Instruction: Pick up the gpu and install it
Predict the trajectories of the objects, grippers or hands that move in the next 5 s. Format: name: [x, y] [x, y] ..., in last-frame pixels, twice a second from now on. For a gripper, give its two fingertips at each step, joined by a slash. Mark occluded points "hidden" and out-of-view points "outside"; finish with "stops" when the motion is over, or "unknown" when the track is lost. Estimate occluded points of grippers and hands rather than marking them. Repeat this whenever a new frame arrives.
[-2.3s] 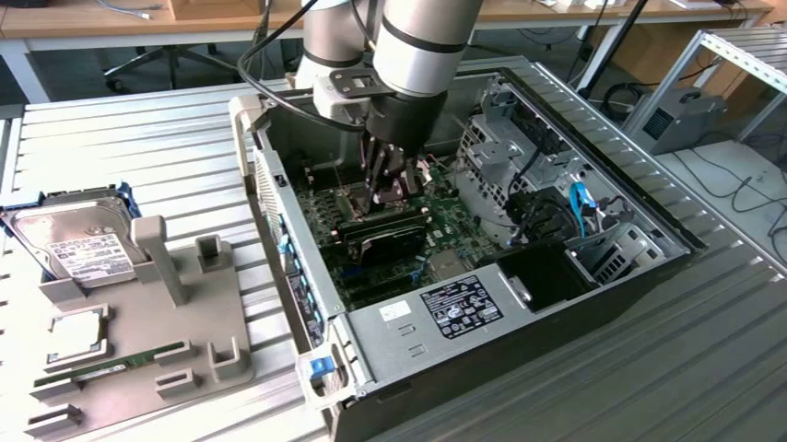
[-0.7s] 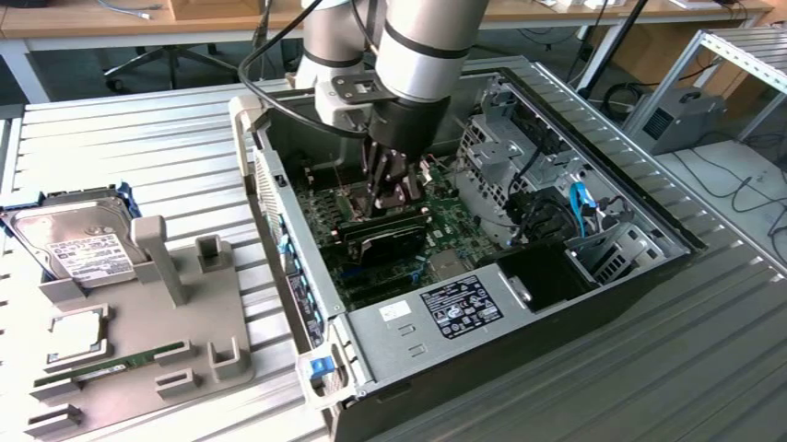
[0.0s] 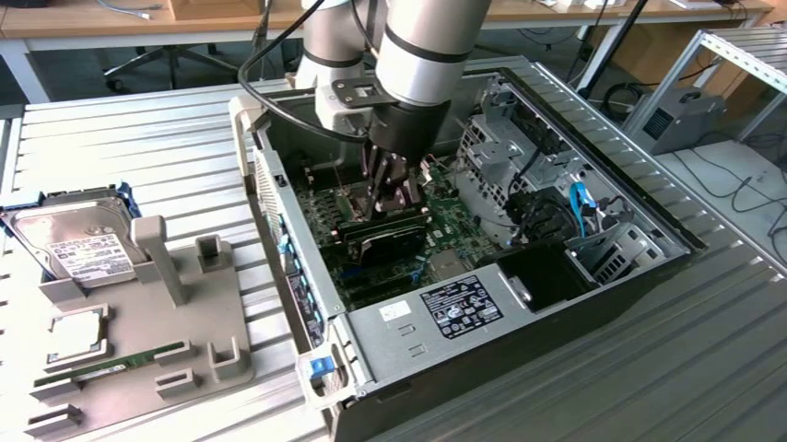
gripper: [376, 216]/[376, 216] [375, 218]/[376, 218] [374, 220]/[374, 220] [374, 222]/[374, 222] [374, 225]/[374, 225] [373, 229]/[373, 229] [370, 232]/[370, 232] [368, 235]/[369, 235] stops

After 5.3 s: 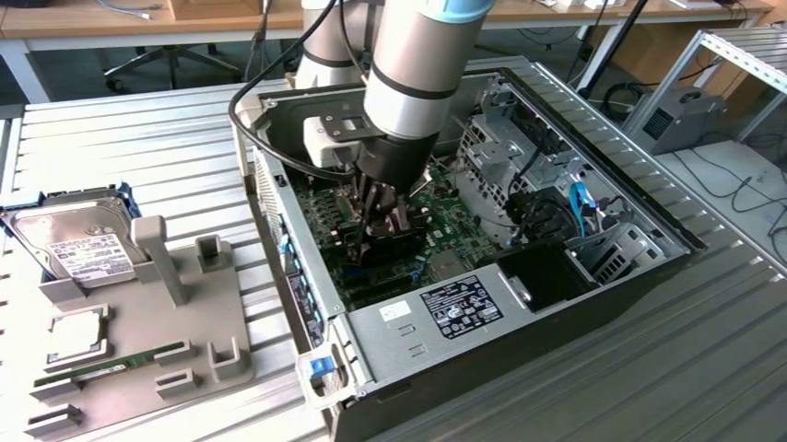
gripper: [368, 240]/[368, 241] [369, 240]/[369, 241] [370, 239]/[371, 240] [371, 233]/[372, 234] [373, 229]/[373, 229] [378, 228]/[378, 228] stops

